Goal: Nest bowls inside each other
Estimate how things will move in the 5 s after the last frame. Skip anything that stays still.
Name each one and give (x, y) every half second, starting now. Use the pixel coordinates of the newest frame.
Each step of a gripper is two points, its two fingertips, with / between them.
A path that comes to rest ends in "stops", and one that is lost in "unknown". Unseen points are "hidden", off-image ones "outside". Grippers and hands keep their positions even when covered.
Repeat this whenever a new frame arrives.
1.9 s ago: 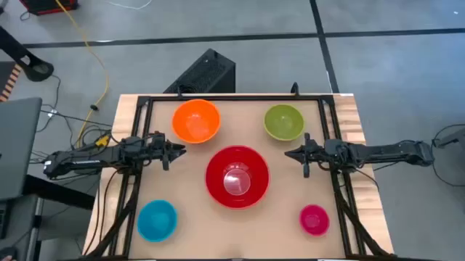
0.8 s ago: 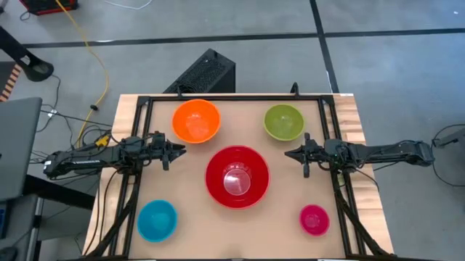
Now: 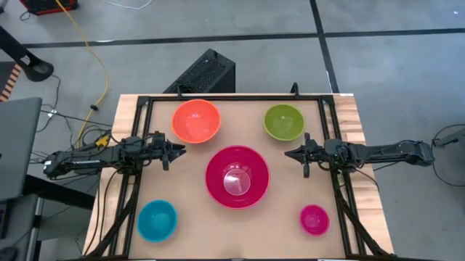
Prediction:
orange bowl: (196, 121) (196, 121) (196, 121) (196, 121) (196, 121) (196, 121) (196, 121) (197, 123) (198, 127) (204, 114) (216, 105)
robot's right gripper: (284, 155)/(285, 154) (284, 155)/(285, 154) (284, 152)/(284, 152) (271, 140)/(271, 139) (233, 126)/(235, 123) (214, 116)/(222, 110) (215, 114)/(224, 109) (215, 120)/(224, 115) (216, 118)/(218, 117) (222, 105)/(222, 105) (235, 86)/(235, 85)

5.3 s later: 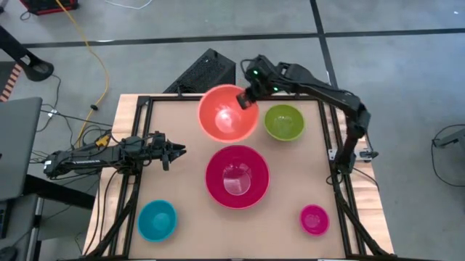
orange bowl: (228, 113) (237, 162) (236, 179) (234, 178) (235, 177) (236, 176) stops
robot's right gripper: (243, 98)/(244, 98) (248, 144)/(248, 143) (242, 157)/(242, 156) (244, 157)/(245, 157) (244, 156)/(245, 155) (243, 157)/(245, 155) (245, 159)/(250, 154) (247, 159)/(254, 152) (266, 137)/(273, 130) (292, 115)/(300, 111) (296, 119)/(303, 117)

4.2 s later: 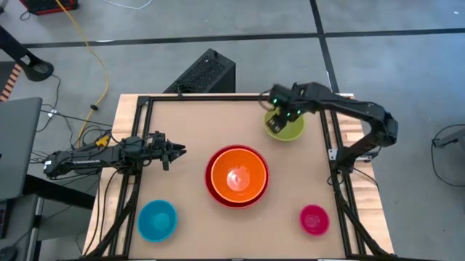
green bowl: (284, 122) (284, 122) (284, 122) (283, 122) (272, 118) (253, 132) (239, 160) (236, 172) (239, 174) stops
robot's right gripper: (275, 122)/(283, 116) (297, 115)/(306, 112) (296, 120)/(303, 119) (297, 119)/(298, 119) (292, 111)/(293, 111) (264, 120)/(265, 119) (249, 156)/(250, 155) (252, 162)/(253, 162) (254, 166)/(255, 166) (252, 166)/(256, 164) (247, 166)/(253, 163)

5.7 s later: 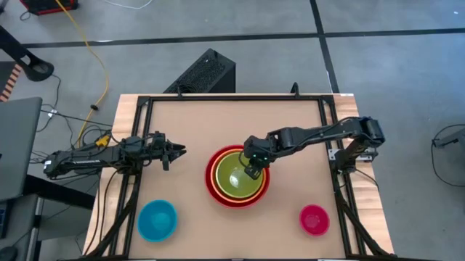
robot's left gripper: (186, 148)/(186, 151) (186, 148)/(186, 151) (186, 148)/(187, 151) (186, 148)/(187, 152) (186, 149)/(187, 152) (186, 149)/(187, 152) (186, 148)/(187, 149) (176, 151)/(177, 155) (169, 187)/(168, 193) (165, 198)/(164, 204) (165, 203)/(163, 208)
robot's right gripper: (250, 164)/(254, 159) (228, 175)/(231, 170) (197, 196)/(199, 191) (177, 204)/(181, 200) (177, 205)/(180, 201) (180, 209)/(183, 203) (196, 211)/(198, 204) (206, 211)/(209, 204) (213, 216)/(216, 208) stops

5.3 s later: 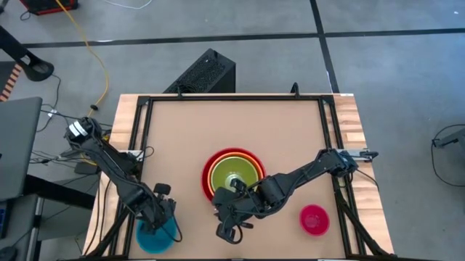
blue bowl: (156, 231) (179, 203) (195, 186) (203, 181) (211, 177) (220, 178) (228, 179) (233, 180) (233, 181) stops
robot's left gripper: (162, 208)/(162, 208) (174, 188)/(174, 188) (186, 173)/(186, 173) (195, 169)/(195, 169) (199, 167)/(200, 168) (194, 162)/(197, 167) (179, 156)/(182, 162) (180, 163)/(184, 168) stops
robot's right gripper: (215, 216)/(218, 209) (230, 212)/(234, 205) (215, 185)/(222, 180) (213, 177)/(222, 169) (222, 169)/(223, 169) (242, 171)/(242, 171) (244, 161)/(245, 161) (242, 166)/(242, 165) (240, 170)/(240, 169) (242, 170)/(245, 167) (241, 170)/(248, 163)

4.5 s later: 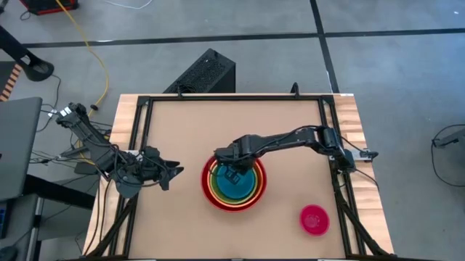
small pink bowl: (314, 220) (314, 220) (314, 220) (314, 220) (314, 220) (314, 220) (314, 220) (305, 220) (294, 220) (283, 220) (243, 175)
robot's left gripper: (181, 163)/(184, 168) (180, 163)/(184, 168) (180, 163)/(184, 168) (181, 162)/(185, 168) (193, 148)/(194, 155) (182, 144)/(183, 150) (180, 150)/(181, 156) (177, 144)/(180, 149) (178, 142)/(181, 149) (184, 152)/(184, 160) (184, 153)/(184, 161)
robot's right gripper: (242, 170)/(245, 167) (241, 170)/(248, 163) (243, 172)/(248, 166) (257, 189)/(257, 188) (278, 189)/(278, 189) (304, 195)/(305, 194) (316, 208)/(317, 203) (313, 210)/(313, 205) (307, 214)/(307, 212) (289, 212)/(289, 212) (253, 170)/(253, 170)

